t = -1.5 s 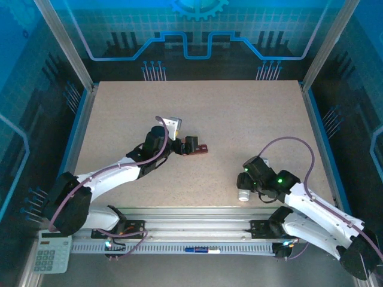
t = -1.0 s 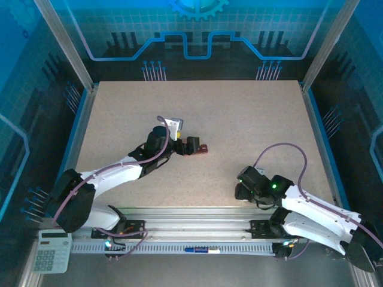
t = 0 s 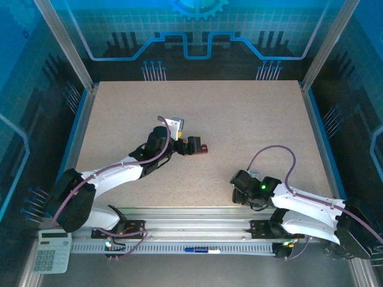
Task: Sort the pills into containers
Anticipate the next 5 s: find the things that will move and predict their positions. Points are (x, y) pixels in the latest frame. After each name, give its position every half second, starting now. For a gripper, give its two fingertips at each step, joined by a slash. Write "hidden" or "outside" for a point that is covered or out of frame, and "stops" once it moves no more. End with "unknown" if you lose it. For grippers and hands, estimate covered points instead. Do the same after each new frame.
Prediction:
robot's left gripper: (181, 134)/(199, 138) (181, 133)/(199, 138) (182, 133)/(199, 137) (182, 134)/(199, 138) (182, 134)/(199, 139) (182, 135)/(199, 139) (184, 136)/(200, 141) (187, 137)/(203, 140) (189, 138)/(205, 141) stops
robot's right gripper: (237, 197)/(248, 199) (239, 197)/(248, 198) (239, 197)/(250, 198) (240, 196)/(248, 197) (239, 191)/(247, 192) (239, 191)/(247, 192) (238, 187)/(246, 190) (237, 188)/(245, 191) (237, 187)/(245, 190) (238, 184)/(246, 186) (240, 185)/(248, 187)

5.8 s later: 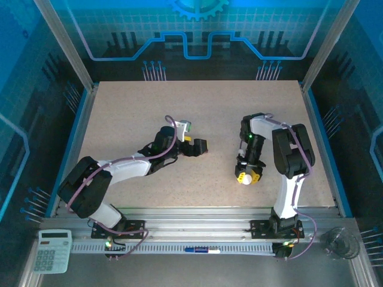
white pill bottle with orange label: (246, 179) (243, 180) (242, 180) (242, 180) (243, 181) (241, 180) (236, 177) stops
robot's left gripper: (190, 139)/(206, 143) (191, 139)/(206, 142) (192, 139)/(207, 143) (196, 143)/(211, 147) (191, 141)/(207, 146) (187, 140)/(204, 146) (184, 139)/(202, 145) (181, 138)/(199, 144) (180, 137)/(198, 144) (177, 134)/(196, 140) (171, 133)/(190, 139)
robot's right gripper: (241, 183)/(250, 184) (240, 178)/(251, 180) (239, 174)/(250, 176) (240, 169)/(253, 172) (238, 186)/(253, 191) (227, 185)/(241, 188) (209, 173)/(222, 176) (217, 159)/(230, 159) (220, 167)/(236, 161) (219, 178)/(234, 164) (222, 178)/(233, 161)

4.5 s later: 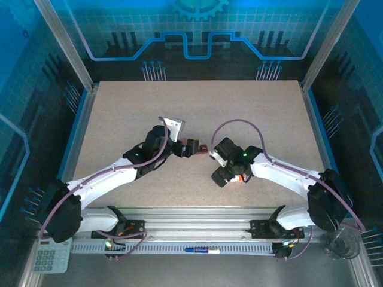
white pill bottle with orange label: (235, 176) (235, 176) (235, 176) (235, 176) (236, 173) (237, 166) (240, 175) hidden hidden hidden (243, 179)
robot's left gripper: (177, 134)/(196, 141) (171, 133)/(190, 139) (168, 132)/(187, 137) (168, 131)/(186, 137) (168, 131)/(186, 136) (169, 134)/(187, 138) (171, 132)/(189, 137) (174, 131)/(191, 136) (177, 133)/(195, 138) (175, 132)/(193, 136) (162, 126)/(181, 127)
robot's right gripper: (219, 178)/(233, 163) (222, 178)/(233, 161) (226, 184)/(236, 168) (227, 185)/(235, 170) (229, 182)/(233, 175) (230, 164)/(236, 159) (233, 166)/(241, 164) (236, 169)/(244, 168) (237, 170)/(250, 170) (237, 157)/(254, 157) (206, 141)/(220, 139)

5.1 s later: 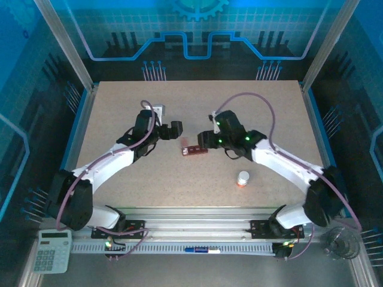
robot's left gripper: (160, 125)/(179, 125) (159, 124)/(177, 124) (172, 131)/(176, 131) (176, 136)/(180, 136) (179, 139)/(183, 139) (184, 138)/(189, 139) (185, 144)/(190, 145) (183, 146)/(187, 147) stops
robot's right gripper: (201, 138)/(213, 136) (200, 137)/(211, 136) (200, 143)/(211, 142) (200, 147)/(210, 145) (201, 149)/(211, 148) stops

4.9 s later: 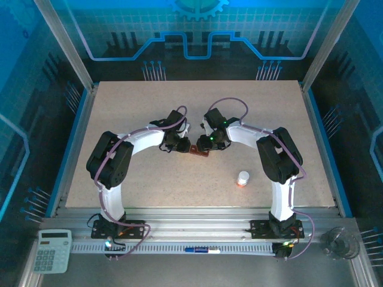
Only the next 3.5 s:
robot's left gripper: (183, 149)/(187, 150) (183, 151)/(187, 152) (182, 155)/(187, 156) (174, 145)/(192, 149) (143, 123)/(165, 125) (116, 138)/(139, 137) (127, 141)/(147, 142) (125, 132)/(145, 133)
robot's right gripper: (200, 149)/(208, 148) (200, 150)/(207, 149) (199, 152)/(208, 151) (200, 144)/(217, 141) (236, 120)/(257, 120) (256, 137)/(277, 138) (248, 142)/(268, 140) (248, 132)/(268, 130)

